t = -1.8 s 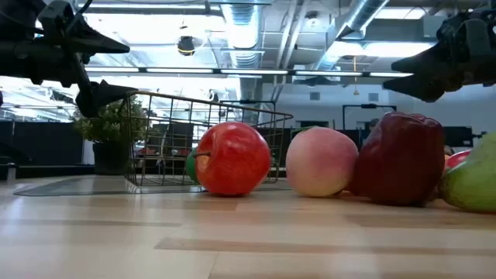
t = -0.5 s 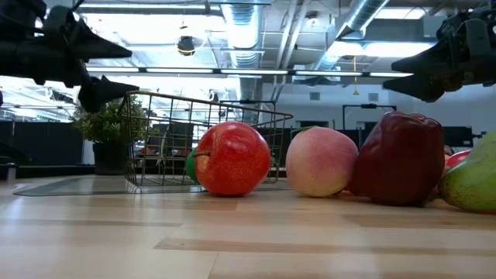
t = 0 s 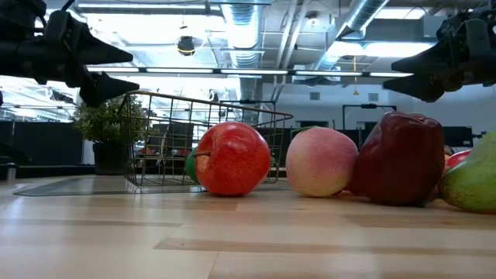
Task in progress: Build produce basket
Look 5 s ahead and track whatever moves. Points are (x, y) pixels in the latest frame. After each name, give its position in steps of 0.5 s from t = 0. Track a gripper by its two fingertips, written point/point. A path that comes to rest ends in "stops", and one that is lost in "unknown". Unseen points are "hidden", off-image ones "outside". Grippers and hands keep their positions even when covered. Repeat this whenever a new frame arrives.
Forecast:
robot's left gripper: (139, 88)/(134, 62) (138, 93)/(136, 57) (138, 92)/(140, 56) (135, 88)/(140, 50) (136, 92)/(140, 51) (133, 46)/(125, 14) outside outside (238, 10)/outside (238, 26)/outside (258, 39)/(249, 13)
robot's right gripper: (393, 65)/(385, 84) (392, 66)/(385, 85) (391, 47)/(385, 88) (387, 51)/(384, 92) (387, 54)/(385, 95) (392, 26)/(383, 69) outside/(394, 17) outside/(388, 25) (388, 3)/(394, 33) (395, 17)/(403, 44) (395, 17)/(403, 45)

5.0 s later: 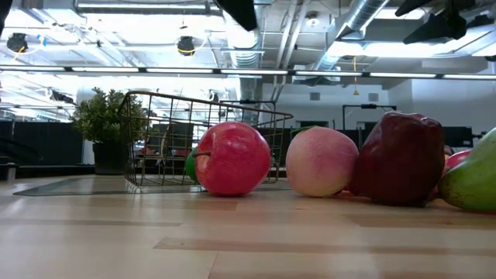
bright red apple: (233, 159) (233, 159) (233, 159) (234, 159) (215, 159) (182, 158) (170, 158) (171, 158) (166, 157) (154, 156) (132, 155)
robot's left gripper: (258, 39)/(249, 13) (269, 84)/(286, 61) (247, 93)/(271, 83) (250, 116)/(276, 106) (230, 140)/(258, 140) (249, 102)/(283, 85) (168, 74)/(178, 55) (184, 97)/(197, 92) (179, 125)/(187, 128) (178, 165)/(187, 178) (178, 168)/(185, 176)
robot's right gripper: (395, 17)/(403, 45) (398, 20)/(406, 47) (403, 26)/(410, 51) (404, 27)/(410, 52) (407, 25)/(412, 50) (407, 25)/(413, 50) (409, 28)/(415, 52) stops

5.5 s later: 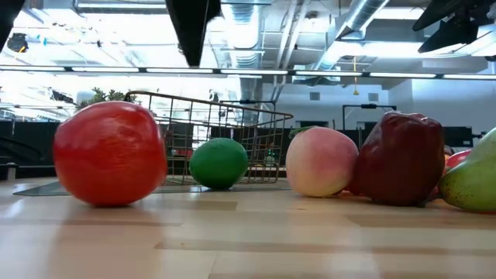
bright red apple: (110, 153) (110, 153) (110, 153) (107, 153) (110, 153) (153, 153) (198, 155) (223, 156) stops
robot's left gripper: (194, 65)/(192, 47) (155, 46)/outside (140, 76)/(129, 60) (118, 108)/(141, 90) (110, 107)/(128, 106) (125, 116)/(147, 103) (159, 141)/(186, 131) (178, 126)/(204, 110) (209, 61)/outside (206, 72)/(241, 18) (203, 50)/outside

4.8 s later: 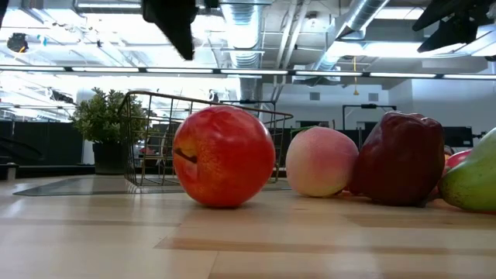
bright red apple: (224, 157) (222, 157) (221, 157) (221, 157) (215, 157) (211, 157) (207, 157) (238, 97) (256, 53) (247, 60) (230, 91)
robot's left gripper: (190, 58)/(212, 9) (229, 58)/(228, 14) (261, 69)/(228, 37) (270, 89)/(229, 69) (261, 137)/(203, 137) (249, 156)/(191, 160) (241, 159)/(198, 162) (260, 99)/(260, 73) (266, 50)/(290, 30) (232, 70)/(259, 67) (215, 91)/(247, 92)

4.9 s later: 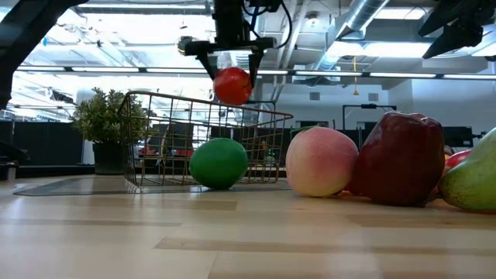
bright red apple: (233, 86) (221, 111) (218, 135) (215, 155) (215, 157) (218, 160) stops
robot's left gripper: (219, 89)/(250, 89) (203, 111)/(236, 113) (199, 137)/(232, 137) (196, 158)/(229, 157) (194, 159)/(229, 158) (203, 160)/(239, 157) (208, 134)/(243, 133) (251, 82)/(271, 71) (252, 80)/(214, 76) (247, 121)/(206, 122) (259, 128)/(216, 138)

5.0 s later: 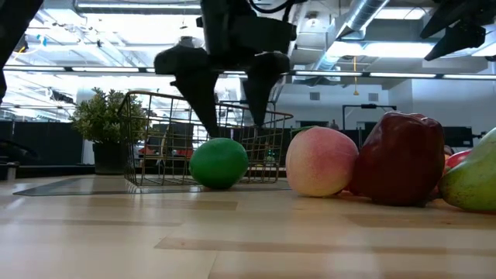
green lime: (219, 164) (219, 164) (219, 164) (236, 164) (224, 164) (172, 163) (110, 159) (84, 161) (119, 159) (111, 159) (124, 160)
robot's left gripper: (259, 128)/(216, 138) (255, 125)/(215, 138) (240, 131)/(219, 142) (218, 136)/(194, 139) (257, 83)/(260, 68) (237, 128)/(245, 135) (145, 88)/(199, 95) (53, 108)/(135, 130) (75, 152)/(150, 165) (96, 178)/(152, 187) (110, 131)/(154, 144)

